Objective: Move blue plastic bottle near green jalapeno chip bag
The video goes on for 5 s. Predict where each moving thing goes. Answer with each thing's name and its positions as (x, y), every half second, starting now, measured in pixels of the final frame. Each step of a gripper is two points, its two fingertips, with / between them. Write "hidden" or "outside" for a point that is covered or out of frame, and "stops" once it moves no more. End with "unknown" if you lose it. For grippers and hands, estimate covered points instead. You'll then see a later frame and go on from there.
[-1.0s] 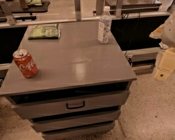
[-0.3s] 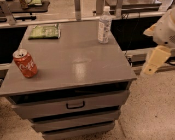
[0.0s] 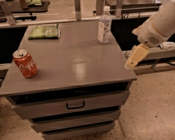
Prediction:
clear plastic water bottle: (105, 27) (105, 27) (105, 27) (105, 27) (104, 26) (103, 26) (102, 26) (101, 25) (92, 19) (81, 19) (69, 19)
robot gripper with yellow fingers: (127, 67)/(133, 32) (114, 56)/(124, 27) (107, 48)/(119, 22) (103, 41)/(117, 21) (100, 37)/(112, 21) (98, 33)/(107, 22) (96, 30)/(102, 24) (95, 29)/(101, 22) (86, 24)/(92, 18) (74, 24)/(81, 18) (63, 24)/(69, 17)

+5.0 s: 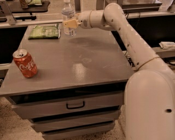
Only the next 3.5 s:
clear plastic water bottle: (69, 19) (63, 23) (60, 24) (59, 25) stops
robot gripper with yellow fingers: (63, 24)/(69, 17) (57, 27)/(63, 20) (54, 28)/(60, 22) (53, 29)/(59, 22) (53, 29)/(59, 22) (53, 33)/(60, 22) (57, 34)/(70, 19) (73, 33)/(87, 16)

